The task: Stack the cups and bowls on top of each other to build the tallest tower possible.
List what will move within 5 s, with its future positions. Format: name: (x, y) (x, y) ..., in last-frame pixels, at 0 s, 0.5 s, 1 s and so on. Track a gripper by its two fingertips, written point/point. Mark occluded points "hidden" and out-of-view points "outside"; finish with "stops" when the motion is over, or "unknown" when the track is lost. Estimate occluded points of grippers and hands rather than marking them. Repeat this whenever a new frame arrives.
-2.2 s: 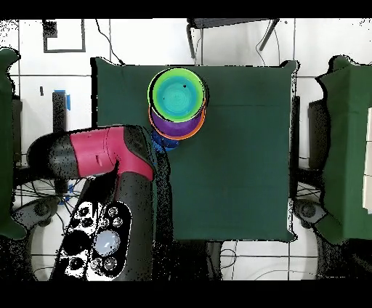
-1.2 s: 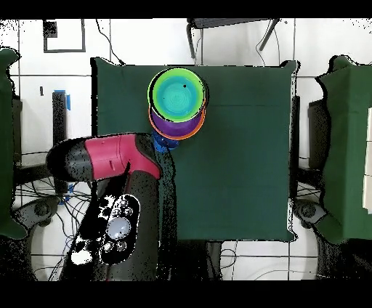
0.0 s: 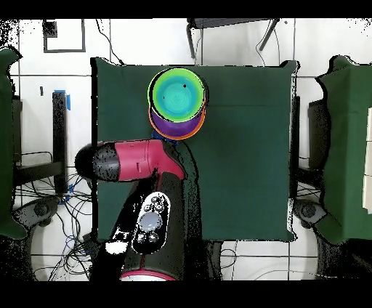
gripper: (141, 150)/(153, 153) (148, 148)/(160, 151) (150, 148)/(161, 151) (150, 147)/(161, 150) (150, 148)/(162, 151) (153, 155)/(164, 158) (166, 158)/(178, 161) (176, 158)/(187, 160) (179, 163)/(190, 165) (184, 161)/(194, 163) (191, 153)/(201, 155)

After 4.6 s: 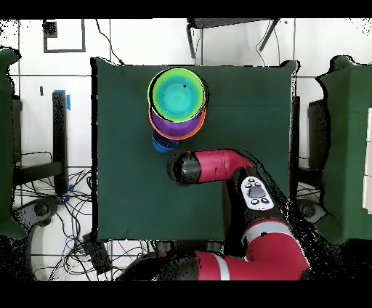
gripper: (185, 159)/(196, 162) (192, 151)/(202, 153) (195, 147)/(205, 149) (198, 145)/(209, 147) (201, 143)/(212, 145) (198, 141)/(208, 142) stops

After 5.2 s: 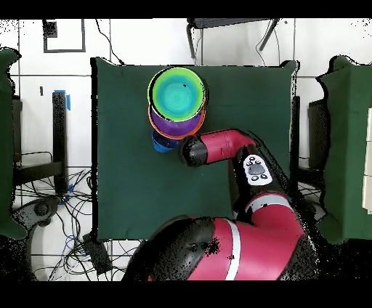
gripper: (195, 141)/(205, 142) (192, 141)/(203, 142) (190, 141)/(200, 142) (185, 141)/(196, 142) (183, 141)/(194, 142) (183, 141)/(193, 142) stops

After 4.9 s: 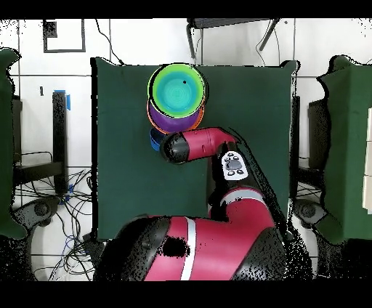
blue cup: (162, 139) (158, 138) (145, 146) (141, 151) (137, 158) (131, 166) (128, 171) (127, 171) (125, 171) hidden hidden
gripper: (181, 140)/(191, 141) (176, 140)/(186, 141) (160, 138)/(170, 140) (154, 139)/(164, 141) (151, 142)/(161, 144) (139, 150)/(150, 151) (126, 154)/(137, 155) (120, 153)/(130, 154) (109, 149)/(120, 151) (105, 144)/(117, 146) (118, 144)/(129, 147)

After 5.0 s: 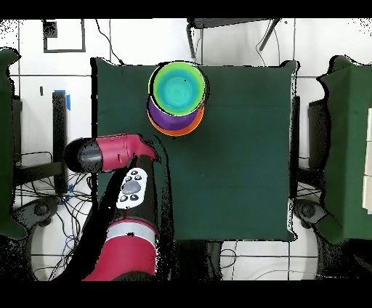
blue cup: hidden hidden hidden hidden hidden hidden (131, 170) (131, 168) (131, 168) (126, 164) (116, 153)
gripper: (118, 144)/(129, 147) (123, 146)/(134, 149) (117, 150)/(128, 153) (115, 152)/(126, 156) (117, 158)/(127, 162) (118, 164)/(127, 167) (118, 165)/(120, 166) (119, 161)/(119, 161) (119, 163)/(119, 163) (112, 160)/(112, 160) (99, 152)/(99, 152)

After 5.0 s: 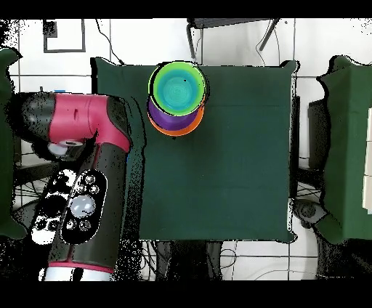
blue cup: (116, 153) hidden hidden hidden hidden hidden hidden hidden (208, 63) (210, 64) hidden
gripper: (99, 151)/(99, 151) (97, 131)/(97, 131) (119, 94)/(119, 94) (136, 73)/(136, 73) (152, 64)/(152, 64) (161, 62)/(161, 62) (162, 62)/(162, 62) (162, 62)/(162, 62) (174, 66)/(174, 66) (180, 63)/(180, 63) (178, 60)/(178, 60)

